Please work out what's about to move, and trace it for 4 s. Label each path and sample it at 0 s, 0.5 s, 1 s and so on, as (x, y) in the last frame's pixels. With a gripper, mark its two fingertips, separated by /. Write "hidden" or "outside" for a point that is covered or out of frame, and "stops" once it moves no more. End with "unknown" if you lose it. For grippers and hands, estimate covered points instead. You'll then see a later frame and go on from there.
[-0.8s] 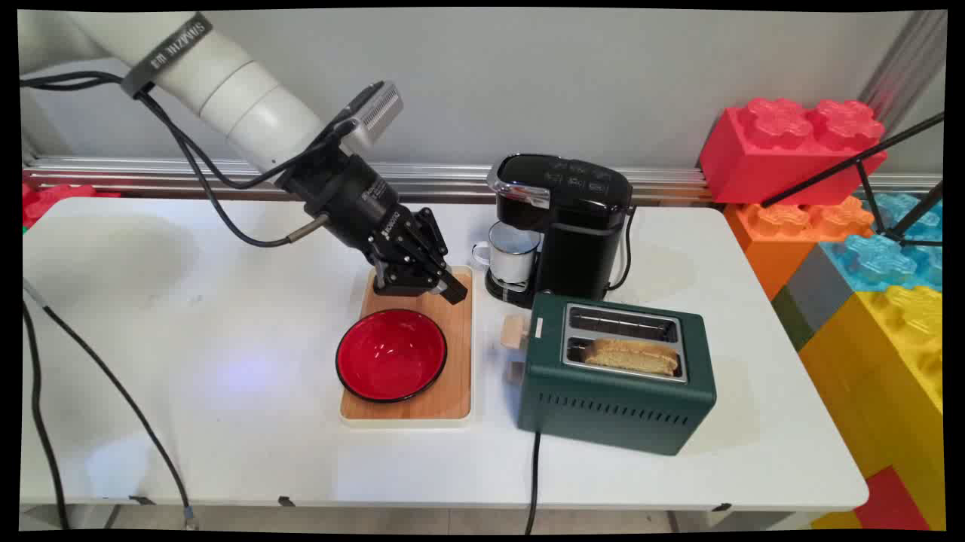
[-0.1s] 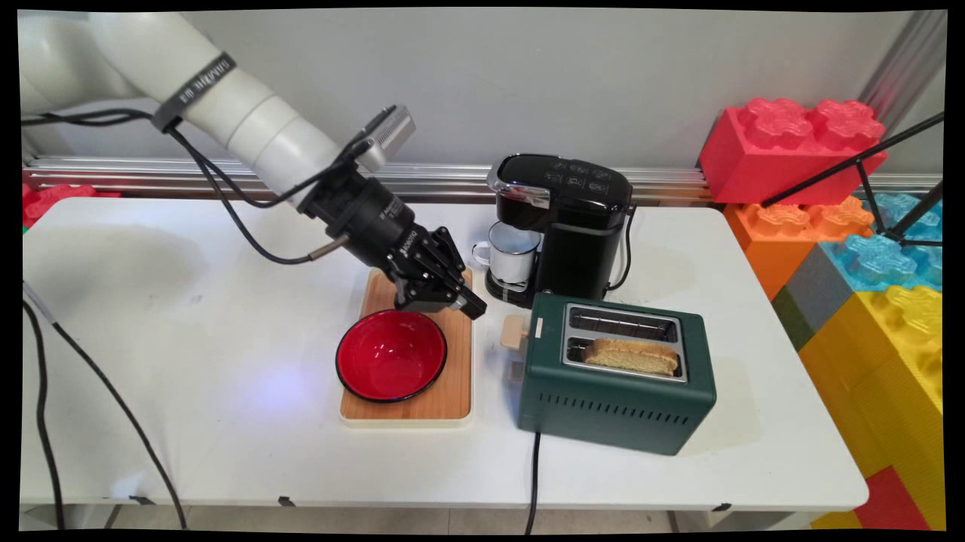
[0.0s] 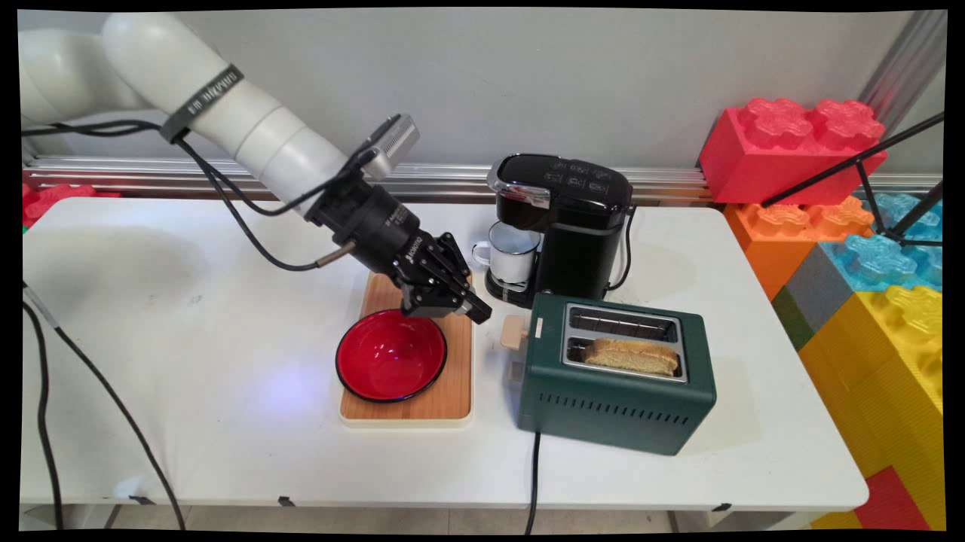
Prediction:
beige toaster lever: (513, 331) (513, 331) (513, 331) (513, 333) (513, 337) (512, 342) (512, 347) stops
black robot gripper: (481, 321)/(488, 313) (497, 328)/(503, 321) (504, 328)/(510, 321) (508, 331)/(514, 324) (512, 335)/(518, 327) (513, 339)/(519, 331) (512, 344)/(518, 336) stops

